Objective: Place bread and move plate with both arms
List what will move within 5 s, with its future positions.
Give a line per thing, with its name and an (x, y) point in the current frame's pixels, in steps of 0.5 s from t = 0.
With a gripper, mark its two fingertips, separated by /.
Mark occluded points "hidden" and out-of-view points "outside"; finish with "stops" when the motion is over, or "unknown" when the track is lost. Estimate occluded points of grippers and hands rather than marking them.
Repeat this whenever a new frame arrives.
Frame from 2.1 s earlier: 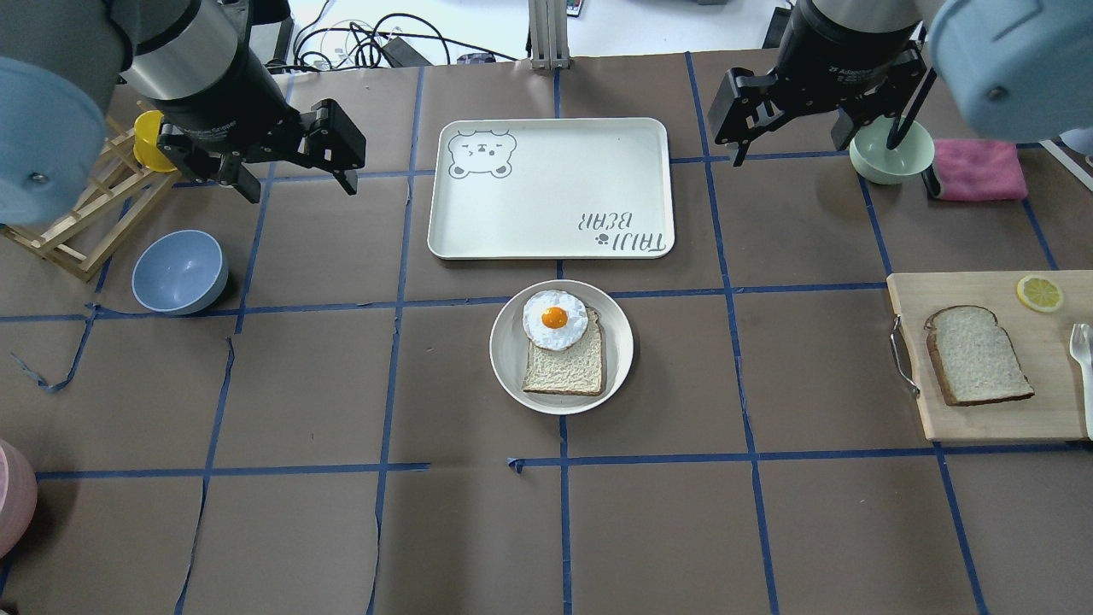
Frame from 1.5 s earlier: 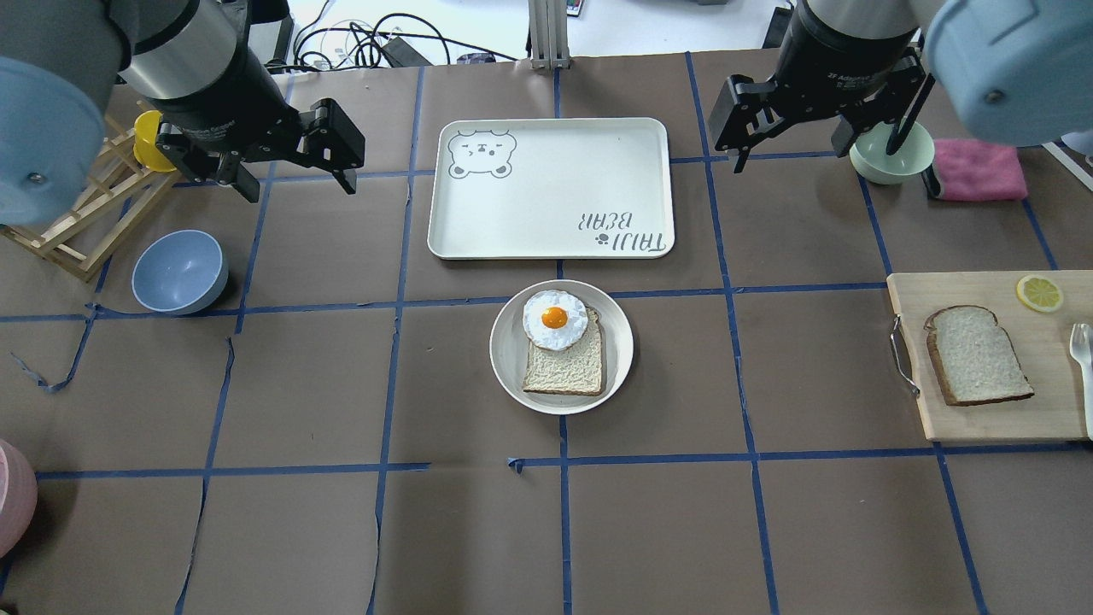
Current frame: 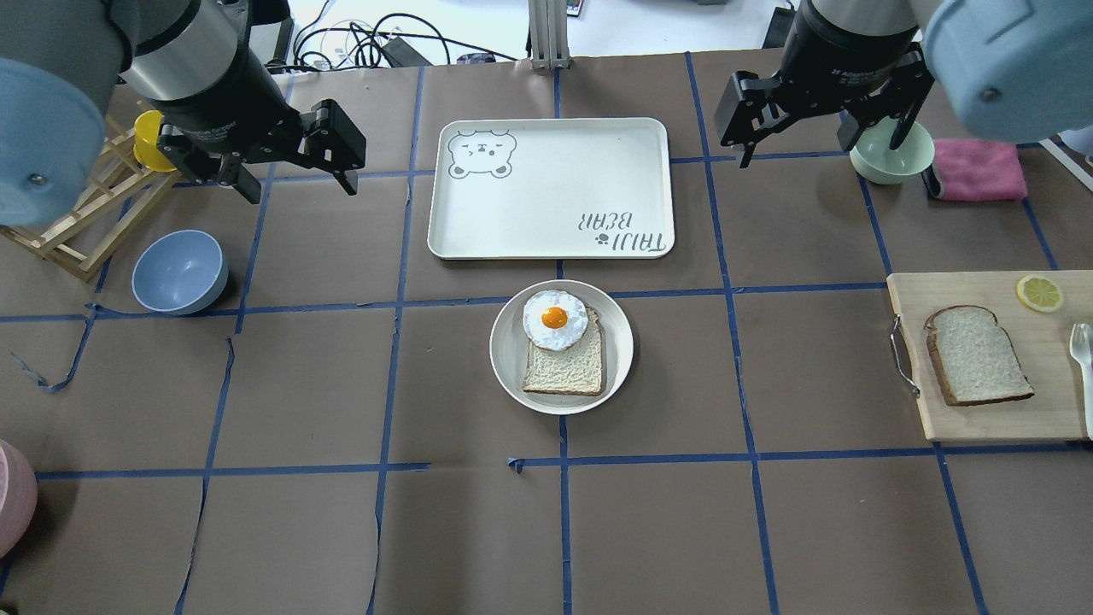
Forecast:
robot's right gripper: (744, 157)/(839, 143) (744, 160)/(838, 147) (797, 172)/(893, 159) (905, 246)/(994, 244) (915, 321)/(993, 325) (910, 343)/(980, 344) (925, 350)/(987, 351) (927, 353)/(988, 353) (940, 358)/(977, 358) (951, 360)/(968, 361) (964, 358)/(976, 358)

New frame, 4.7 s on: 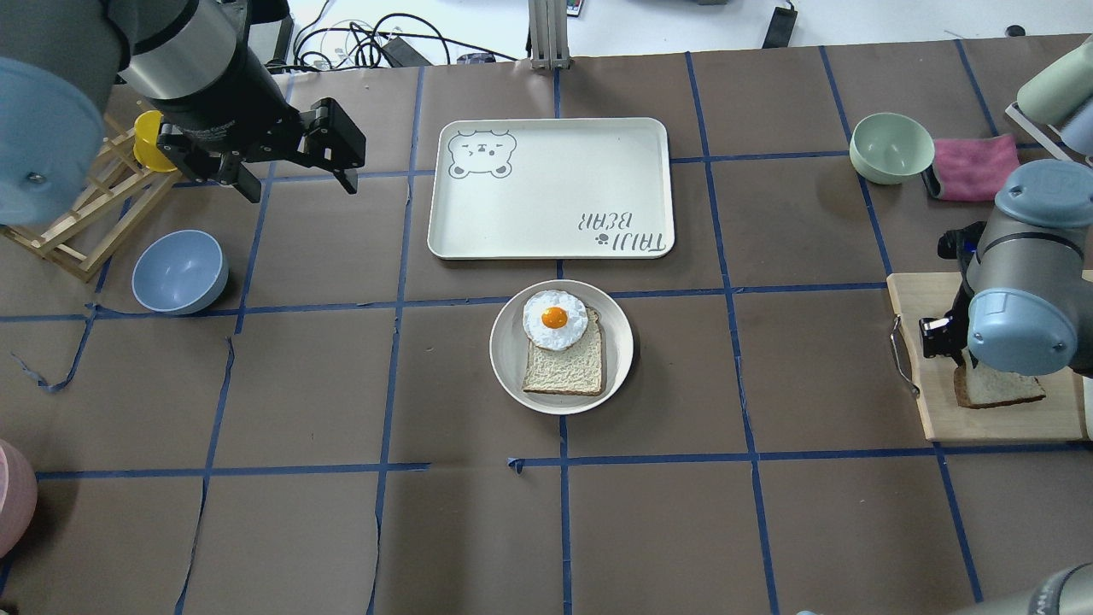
dark-crusted bread slice: (996, 362) (989, 342) (982, 322) (840, 325) (666, 334) (605, 358) (592, 360) (584, 355) stops
robot's right gripper: (956, 361)/(967, 361) (970, 352)/(982, 352) (979, 315)/(990, 315) (887, 247)/(897, 247) (664, 304)/(672, 305) (597, 342)/(605, 344) (584, 339)/(592, 341) (575, 332)/(582, 334) (560, 323)/(585, 331) (540, 287)/(604, 304) (589, 181)/(662, 191)

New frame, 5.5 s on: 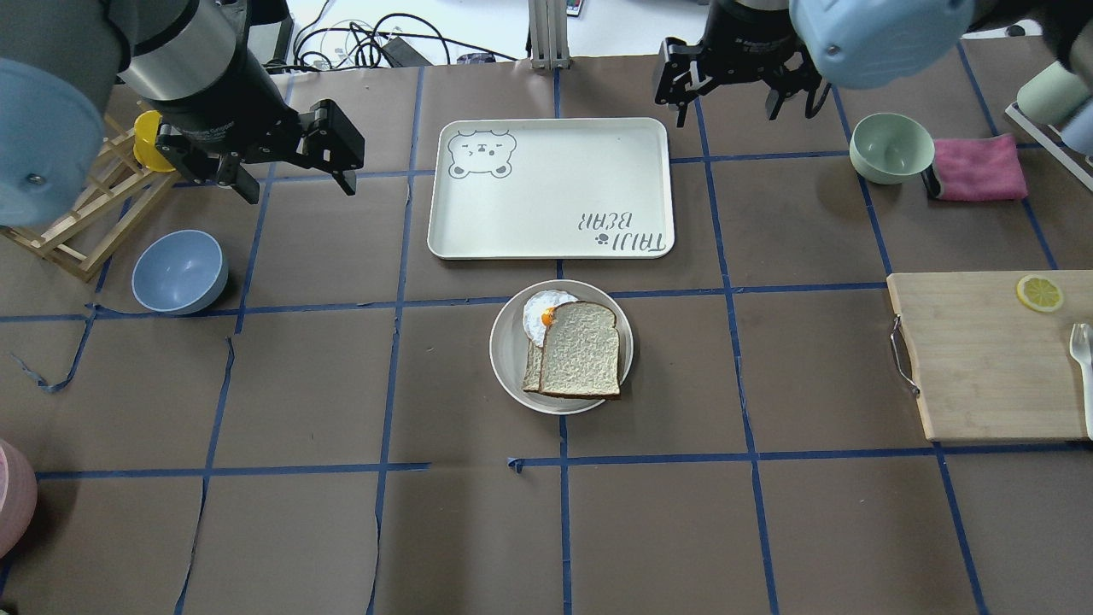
dark-crusted bread slice: (579, 350) (579, 350) (579, 350) (579, 350) (579, 350) (579, 350) (579, 350) (579, 350) (573, 353) (573, 326) (571, 276)
round white plate: (560, 347) (560, 347) (560, 347) (560, 347) (560, 347) (560, 347) (560, 347) (560, 347) (556, 348) (555, 323) (553, 274)
pale square bread slice: (564, 352) (564, 352) (564, 352) (564, 352) (564, 352) (564, 352) (564, 352) (564, 352) (559, 353) (557, 328) (554, 280)
fried egg: (555, 319) (555, 319) (555, 319) (555, 319) (555, 319) (555, 319) (555, 319) (555, 319) (550, 319) (546, 295) (541, 250)
robot's left gripper: (260, 196)/(349, 187) (259, 195)/(348, 186) (257, 201)/(346, 192) (257, 203)/(346, 194) (285, 226)/(368, 216) (378, 286)/(443, 266) (446, 331)/(501, 312) (471, 353)/(508, 342) (484, 361)/(499, 357) (490, 341)/(493, 341) (487, 278)/(490, 276)
robot's right gripper: (682, 118)/(766, 113) (700, 115)/(789, 103) (718, 147)/(811, 130) (720, 157)/(813, 141) (718, 154)/(810, 137) (718, 151)/(809, 135) (731, 149)/(823, 136) stops

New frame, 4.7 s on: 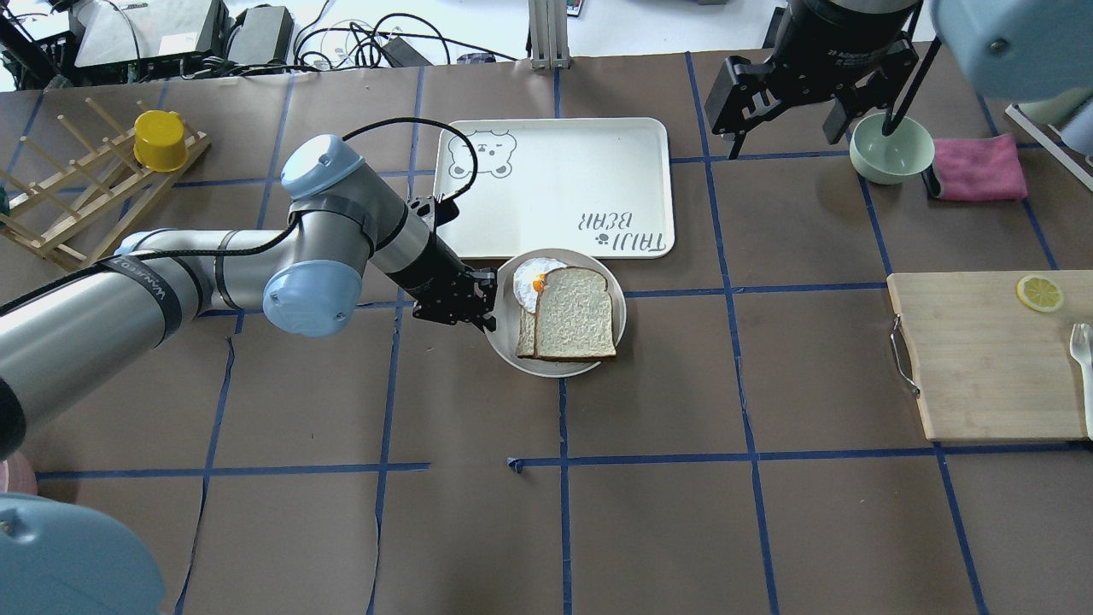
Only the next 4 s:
dark-crusted bread slice: (574, 314) (570, 259) (565, 203) (563, 178) stops
round white plate: (555, 313) (552, 256) (548, 200) (546, 175) stops
pale square bread slice: (557, 318) (553, 262) (550, 207) (548, 182) stops
fried egg: (545, 285) (540, 233) (535, 181) (532, 159) stops
robot's left gripper: (488, 326)/(491, 325) (486, 252)/(488, 251) (486, 206)/(488, 205) (487, 199)/(489, 198) (483, 199)/(486, 197) (440, 191)/(482, 168) (363, 177)/(429, 149) (269, 190)/(356, 171) (251, 232)/(342, 218)

